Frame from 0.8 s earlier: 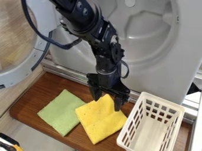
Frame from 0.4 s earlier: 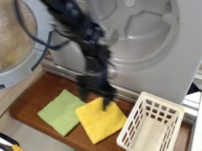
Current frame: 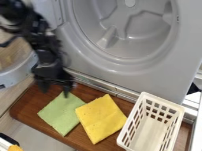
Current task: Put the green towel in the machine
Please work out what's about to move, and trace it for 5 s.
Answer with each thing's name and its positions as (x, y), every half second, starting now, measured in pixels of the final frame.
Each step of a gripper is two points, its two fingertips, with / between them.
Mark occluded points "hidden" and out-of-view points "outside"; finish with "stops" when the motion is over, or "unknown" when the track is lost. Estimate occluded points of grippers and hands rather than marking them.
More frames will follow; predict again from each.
green towel: (62, 112) (62, 112) (63, 113) (64, 114) (65, 105) (69, 95) (83, 81) (100, 65) (117, 48) (125, 43) (120, 44)
black robot gripper: (45, 93)/(66, 97) (49, 98)/(69, 103) (53, 102)/(71, 106) (59, 104)/(72, 108) (62, 93)/(70, 96) (65, 82)/(73, 84) (80, 68)/(87, 70) (96, 54)/(103, 55) (113, 39)/(120, 41) (121, 35)/(131, 37) (114, 37)/(132, 40)

